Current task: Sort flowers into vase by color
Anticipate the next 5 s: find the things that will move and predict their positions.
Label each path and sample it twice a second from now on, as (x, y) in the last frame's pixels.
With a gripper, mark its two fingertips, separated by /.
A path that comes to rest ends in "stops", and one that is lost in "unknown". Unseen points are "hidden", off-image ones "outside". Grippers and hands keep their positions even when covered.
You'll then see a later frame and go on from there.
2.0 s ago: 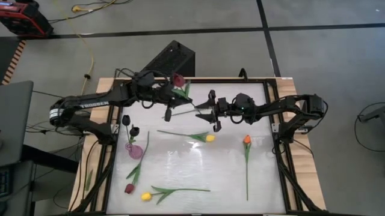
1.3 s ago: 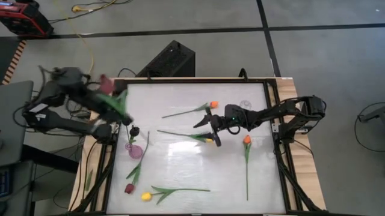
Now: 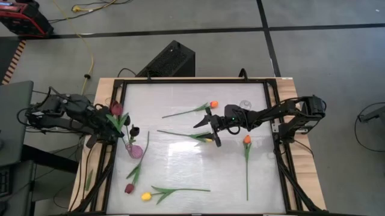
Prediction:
dark red tulip: (119, 122) (118, 119) (118, 119) (120, 119) (124, 118) (125, 118) (125, 118) (125, 118) (125, 118) (124, 132) (125, 137)
robot's left gripper: (124, 136)/(124, 136) (122, 130)/(122, 130) (122, 130)/(122, 130) (124, 133)/(124, 133) (125, 131)/(125, 132) (120, 133)/(120, 136) (114, 140)/(114, 142) (107, 88)/(110, 92) (104, 84)/(108, 87) (104, 84)/(108, 87) (111, 92)/(113, 95)
robot's right gripper: (196, 137)/(193, 128) (196, 137)/(193, 128) (196, 137)/(193, 128) (196, 137)/(193, 128) (196, 137)/(193, 128) (196, 138)/(194, 128) (190, 134)/(188, 123) (156, 122)/(155, 114) (136, 101)/(136, 100) (126, 115)/(126, 114) (158, 110)/(158, 110)

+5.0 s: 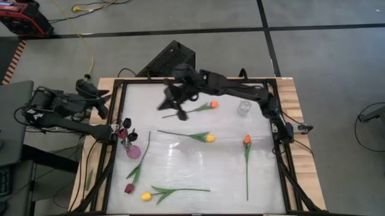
dark red tulip: (137, 170) (137, 170) (137, 170) (137, 170) (137, 170) (137, 170) (137, 170) (137, 170) (142, 166) (151, 158) (180, 148)
robot's left gripper: (111, 92)/(113, 95) (134, 94)/(137, 98) (121, 78)/(124, 81) (111, 81)/(115, 84) (114, 82)/(118, 86) (115, 83)/(118, 87) (117, 85)/(120, 89) (117, 86)/(120, 89) (119, 86)/(122, 89) (116, 82)/(119, 86) (119, 70)/(122, 74)
robot's right gripper: (158, 110)/(158, 110) (193, 129)/(193, 128) (208, 148)/(208, 147) (189, 161)/(189, 160) (159, 154)/(158, 153) (147, 150)/(147, 149) (145, 149)/(143, 145) (147, 153)/(144, 146) (157, 152)/(155, 149) (168, 143)/(168, 143) (194, 129)/(193, 129)

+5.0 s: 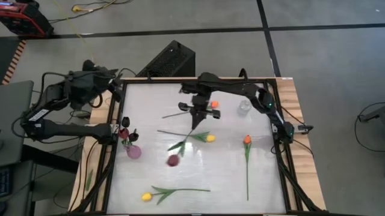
dark red tulip: (180, 148) (202, 156) (161, 125) (161, 119) (138, 85) (136, 86) (147, 104) (157, 129) (160, 136) stops
robot's left gripper: (119, 70)/(122, 74) (149, 89)/(150, 94) (151, 88)/(151, 92) (147, 84)/(148, 89) (144, 82)/(146, 87) (114, 70)/(118, 73) (138, 83)/(141, 87) (152, 85)/(154, 89) (153, 87)/(154, 91) (158, 101)/(157, 105) (160, 118)/(158, 120)
robot's right gripper: (194, 129)/(193, 129) (197, 133)/(197, 133) (187, 108)/(187, 108) (179, 99)/(179, 99) (169, 76)/(169, 76) (168, 85)/(168, 85) (173, 80)/(173, 79) (172, 101)/(172, 100) (189, 131)/(189, 130) (192, 150)/(192, 150) (192, 152)/(192, 152)

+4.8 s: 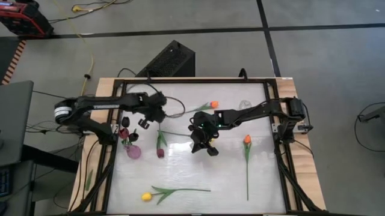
dark red tulip: (160, 136) (159, 136) (164, 136) (168, 123) (128, 90) (102, 85) (82, 90) (79, 91) (95, 93) (108, 100) (112, 108)
robot's left gripper: (160, 112)/(158, 115) (160, 121)/(158, 123) (159, 123)/(159, 123) (163, 114)/(163, 114) (143, 81)/(143, 81) (115, 83)/(115, 83) (103, 107)/(103, 107) (97, 110)/(97, 110) (109, 111)/(109, 111) (118, 119)/(118, 119) (117, 126)/(117, 126)
robot's right gripper: (192, 152)/(192, 152) (192, 152)/(192, 152) (192, 152)/(192, 152) (193, 152)/(193, 152) (192, 152)/(191, 152) (192, 156)/(192, 155) (192, 160)/(191, 159) (193, 164)/(192, 163) stops

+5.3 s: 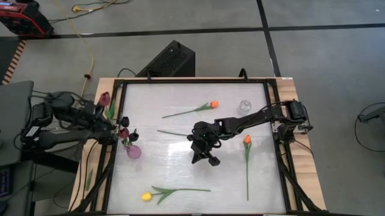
dark red tulip: (110, 113) (110, 119) (103, 120) (105, 120) (110, 120) (114, 122) (119, 124) (120, 120) (124, 115) (131, 113) (131, 113)
robot's left gripper: (116, 128)/(116, 128) (117, 132)/(117, 132) (110, 133)/(110, 133) (116, 134)/(116, 134) (117, 135)/(117, 135) (121, 135)/(121, 135) (124, 138)/(124, 138) (125, 134)/(124, 136) (119, 132)/(118, 136) (119, 117)/(119, 122) (120, 96)/(123, 100)
robot's right gripper: (192, 164)/(192, 163) (192, 164)/(192, 163) (192, 164)/(192, 163) (192, 164)/(192, 163) (192, 164)/(192, 163) (192, 164)/(192, 163) (192, 164)/(192, 163) (193, 164)/(192, 163) (193, 163)/(193, 162) (196, 155)/(196, 154) (189, 136)/(189, 136)

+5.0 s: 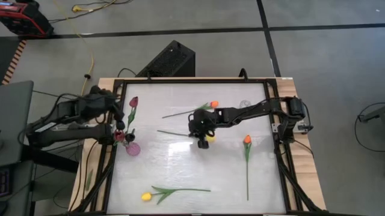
orange tulip: (197, 109) (197, 109) (198, 110) (198, 111) (203, 113) (216, 103) (240, 84) (261, 67) (261, 66) (259, 66) (259, 68)
robot's left gripper: (120, 96)/(123, 100) (115, 86)/(119, 90) (120, 88)/(124, 92) (121, 89)/(125, 92) (121, 93)/(124, 97) (119, 93)/(123, 97) (122, 85)/(126, 89) stops
robot's right gripper: (189, 136)/(189, 136) (190, 116)/(190, 113) (193, 116)/(193, 110) (197, 113)/(197, 109) (205, 116)/(205, 115) (210, 102)/(210, 102) (245, 89)/(245, 89) (259, 69)/(259, 69) (258, 73)/(258, 72) stops

